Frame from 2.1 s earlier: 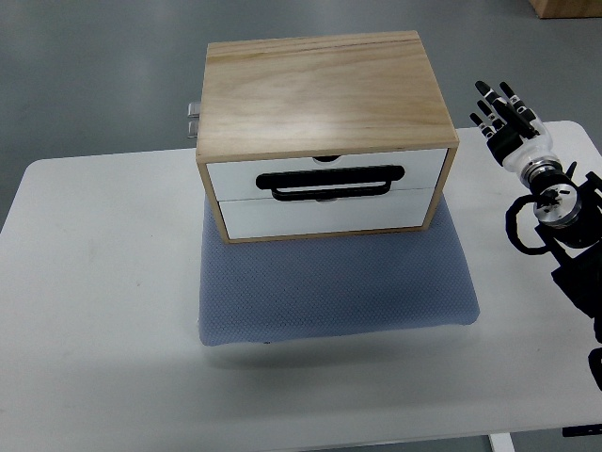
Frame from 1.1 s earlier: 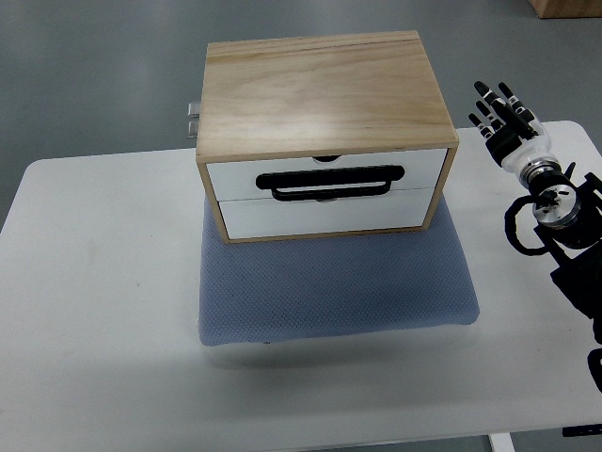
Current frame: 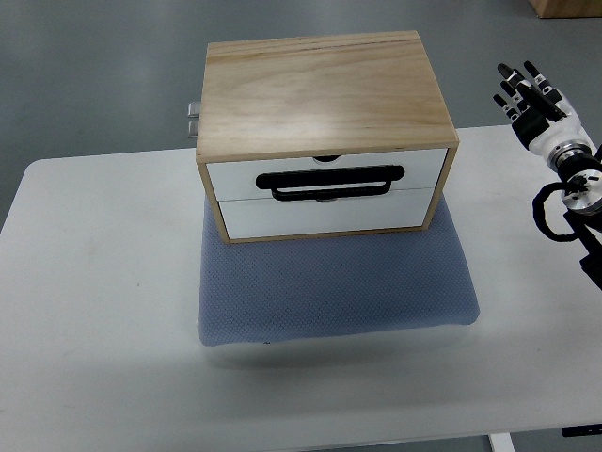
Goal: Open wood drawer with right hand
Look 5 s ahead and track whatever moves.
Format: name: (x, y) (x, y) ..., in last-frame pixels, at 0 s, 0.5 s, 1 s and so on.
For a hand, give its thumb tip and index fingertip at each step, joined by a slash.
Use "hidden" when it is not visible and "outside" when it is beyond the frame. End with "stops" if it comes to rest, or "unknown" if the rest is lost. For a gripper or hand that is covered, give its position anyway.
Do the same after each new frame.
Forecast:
right robot hand: (519, 86)/(527, 64) outside outside outside (396, 86)/(380, 38) (366, 171)/(345, 123) (351, 210)/(333, 165) (351, 222)/(337, 177) (353, 228)/(343, 181) (354, 231)/(346, 185) (361, 242)/(351, 196)

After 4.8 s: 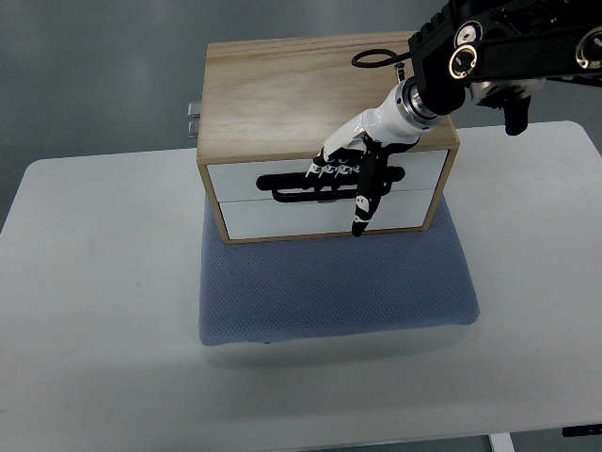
white-fronted wooden drawer with black handle: (329, 176) (333, 189) (336, 202) stops
right robot hand: (357, 234)/(348, 187) (367, 254)/(355, 208) (378, 275)/(362, 229) (382, 280)/(363, 233) (385, 279)/(364, 230) (388, 251)/(366, 200) (380, 183)/(358, 135) outside outside outside (513, 34)/(517, 2)

